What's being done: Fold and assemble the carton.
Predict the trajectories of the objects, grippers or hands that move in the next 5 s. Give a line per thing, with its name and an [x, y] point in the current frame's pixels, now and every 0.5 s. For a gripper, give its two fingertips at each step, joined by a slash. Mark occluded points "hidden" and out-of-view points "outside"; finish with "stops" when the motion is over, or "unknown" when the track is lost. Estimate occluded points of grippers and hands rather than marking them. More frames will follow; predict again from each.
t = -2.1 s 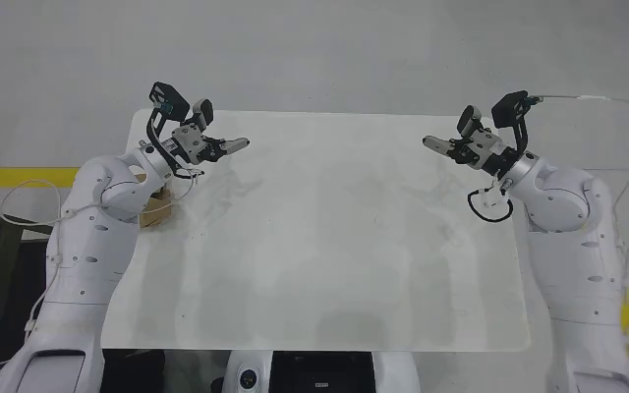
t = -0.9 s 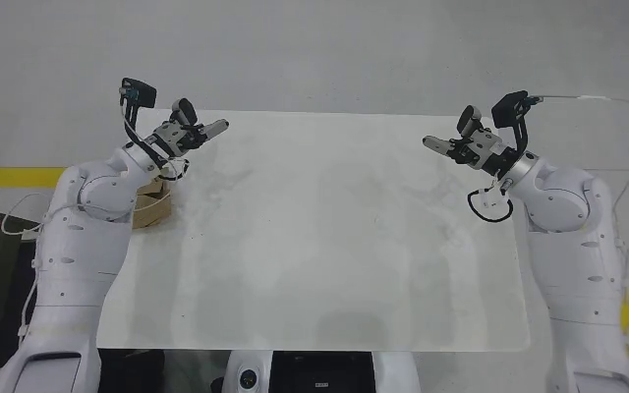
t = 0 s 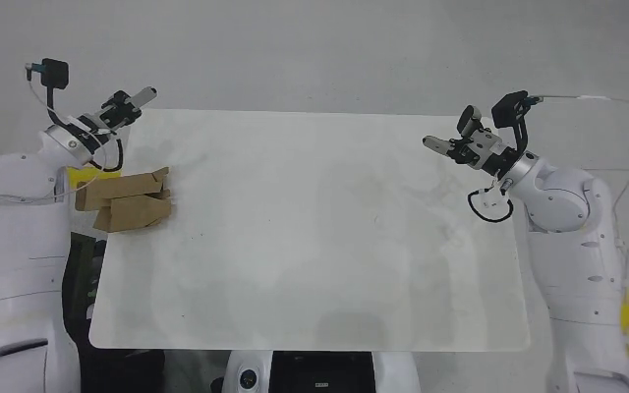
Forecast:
brown cardboard carton: [129, 198] [129, 198] [129, 198] [129, 198] [129, 198] [129, 198] [136, 195] [153, 167] [195, 143] [254, 142] [306, 152]
robot's left gripper: [132, 102]/[153, 91] [78, 114]/[100, 94] [55, 142]/[74, 115] [52, 172]/[84, 149] [66, 192]/[101, 173] [77, 196]/[107, 182] [93, 184]/[95, 183] [97, 139]/[97, 139] [143, 109]/[143, 109] [215, 105]/[215, 105] [281, 111]/[281, 111]

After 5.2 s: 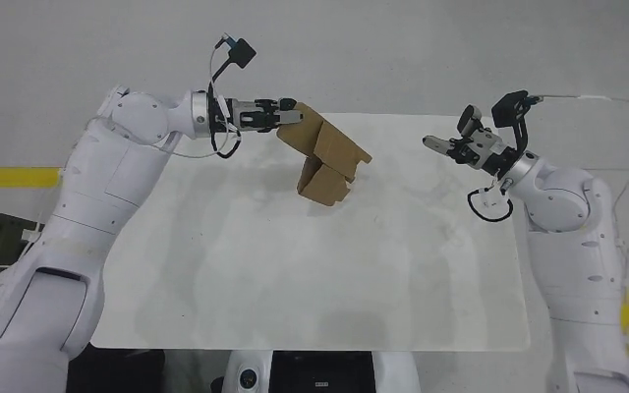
brown cardboard carton: [326, 155] [339, 182] [337, 196] [337, 208] [336, 218] [336, 225] [334, 230] [337, 210] [340, 171] [343, 144] [339, 145]
robot's left gripper: [302, 117]/[303, 117] [317, 141]/[318, 142] [318, 156]/[318, 156] [319, 164]/[319, 164] [320, 175]/[320, 175] [320, 180]/[320, 181] [319, 183]/[319, 183] [305, 145]/[305, 164] [291, 123]/[291, 145] [300, 151]/[305, 177] [308, 157]/[312, 173]
robot's right gripper: [423, 142]/[458, 112] [423, 142]/[458, 112] [407, 160]/[429, 127] [364, 193]/[368, 153] [344, 224]/[338, 178] [334, 231]/[327, 198] [323, 224]/[322, 219] [325, 204]/[325, 204] [344, 149]/[344, 149] [349, 120]/[349, 120] [346, 120]/[346, 120]

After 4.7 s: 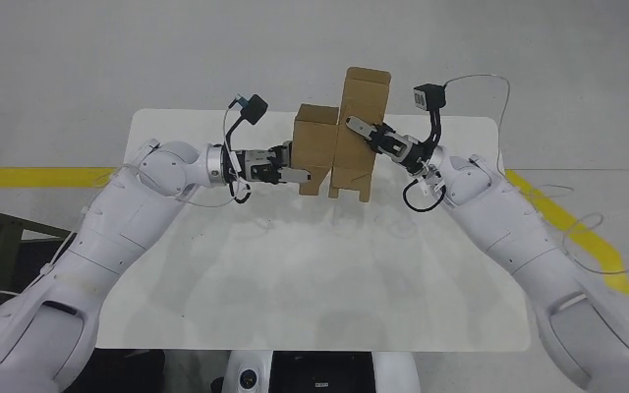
brown cardboard carton: [343, 139] [337, 150] [331, 161] [324, 173] [328, 191] [332, 209] [334, 182] [336, 155] [339, 140] [341, 142] [334, 142]
robot's left gripper: [303, 154]/[307, 178] [313, 163]/[314, 168] [305, 162]/[305, 162] [296, 188]/[296, 188] [303, 213]/[303, 213] [305, 220]/[305, 220] [303, 195]/[304, 197] [291, 156]/[297, 155] [291, 154]/[297, 149] [288, 149]/[290, 140] [287, 141]/[289, 128]
robot's right gripper: [347, 119]/[347, 119] [346, 120]/[345, 120] [352, 133]/[347, 124] [369, 175]/[360, 170] [373, 184]/[361, 180] [353, 190]/[351, 189] [359, 176]/[358, 176] [359, 143]/[359, 143] [359, 131]/[359, 131] [359, 134]/[359, 134] [351, 134]/[352, 134]

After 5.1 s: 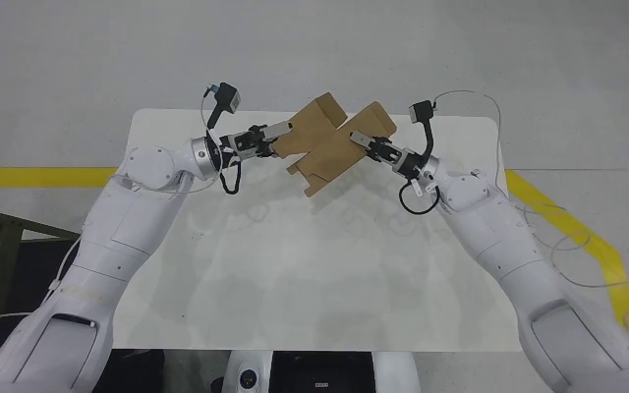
brown cardboard carton: [332, 142] [330, 142] [330, 143] [329, 143] [319, 147] [303, 156] [307, 179] [311, 193] [314, 196] [321, 195] [324, 197]
robot's left gripper: [286, 141]/[288, 126] [285, 138]/[289, 123] [290, 143]/[294, 137] [292, 143]/[292, 143] [289, 136]/[289, 135] [283, 146]/[283, 146] [293, 177]/[293, 177] [296, 187]/[296, 187] [298, 191]/[298, 191] [297, 193]/[297, 193] [300, 199]/[300, 199]
robot's right gripper: [351, 133]/[351, 133] [348, 133]/[348, 133] [348, 134]/[348, 134] [347, 135]/[347, 135] [356, 142]/[358, 140] [378, 157]/[368, 149] [354, 182]/[338, 171] [338, 186]/[330, 177] [329, 188]/[323, 181] [324, 185]/[321, 182] [315, 196]/[313, 193]

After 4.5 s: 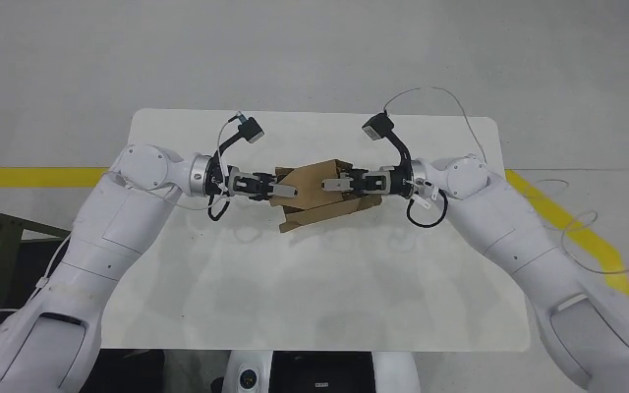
brown cardboard carton: [321, 195] [324, 197] [325, 199] [324, 195] [323, 191] [316, 188] [324, 181] [323, 183] [321, 185] [320, 177] [318, 163]
robot's left gripper: [297, 193]/[297, 193] [300, 199]/[300, 199] [298, 199]/[298, 199] [292, 194]/[285, 193] [294, 190]/[271, 181] [303, 191]/[284, 185] [295, 185]/[279, 179] [285, 173]/[269, 162] [286, 173]/[270, 161] [288, 177]/[272, 167] [292, 185]/[276, 176]
robot's right gripper: [324, 185]/[321, 182] [315, 196]/[313, 193] [313, 198]/[313, 197] [315, 191]/[315, 190] [309, 188]/[309, 188] [302, 185]/[302, 185] [311, 177]/[311, 177] [305, 192]/[305, 192] [301, 196]/[301, 196] [311, 173]/[311, 173] [317, 153]/[317, 153]

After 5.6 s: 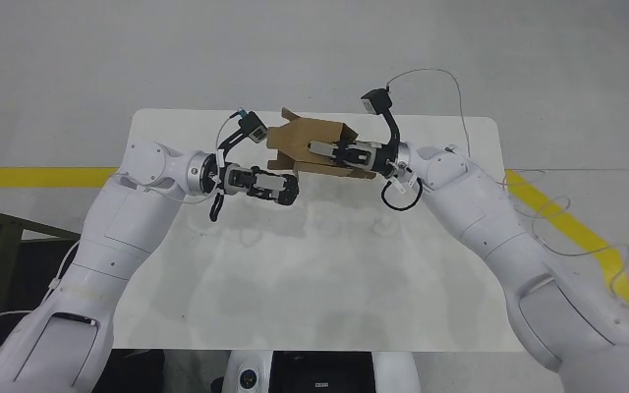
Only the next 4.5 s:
brown cardboard carton: [316, 146] [315, 148] [314, 150] [313, 152] [319, 162] [325, 171] [326, 177] [317, 178] [309, 179] [307, 178]
robot's left gripper: [297, 192]/[283, 184] [296, 189]/[282, 181] [294, 185]/[280, 177] [286, 177]/[274, 170] [266, 161]/[260, 157] [256, 156]/[271, 163] [266, 163]/[282, 174] [274, 165]/[288, 176] [274, 163]/[287, 172] [274, 162]/[286, 171]
robot's right gripper: [308, 145]/[308, 145] [299, 152]/[298, 152] [292, 157]/[292, 157] [301, 156]/[301, 156] [322, 162]/[322, 162] [324, 173]/[324, 173] [320, 177]/[320, 177] [309, 179]/[309, 178] [301, 183]/[300, 183] [298, 185]/[298, 185]

